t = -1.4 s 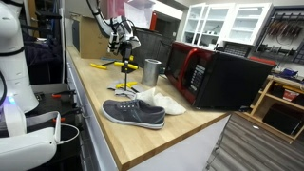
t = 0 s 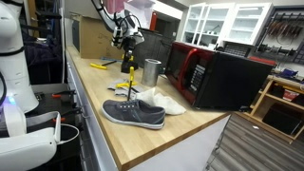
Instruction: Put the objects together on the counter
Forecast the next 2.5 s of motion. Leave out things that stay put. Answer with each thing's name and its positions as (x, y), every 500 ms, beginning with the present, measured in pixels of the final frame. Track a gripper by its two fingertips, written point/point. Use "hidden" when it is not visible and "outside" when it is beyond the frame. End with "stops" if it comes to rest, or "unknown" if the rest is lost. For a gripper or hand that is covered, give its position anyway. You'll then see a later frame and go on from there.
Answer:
yellow T-handle hex key: (131, 81) (129, 81) (125, 82) stops
gripper: (129, 59)/(125, 67) (125, 47)/(123, 51) (129, 40)/(127, 40) (132, 37)/(130, 36) (129, 33)/(128, 32) (129, 33)/(128, 31)

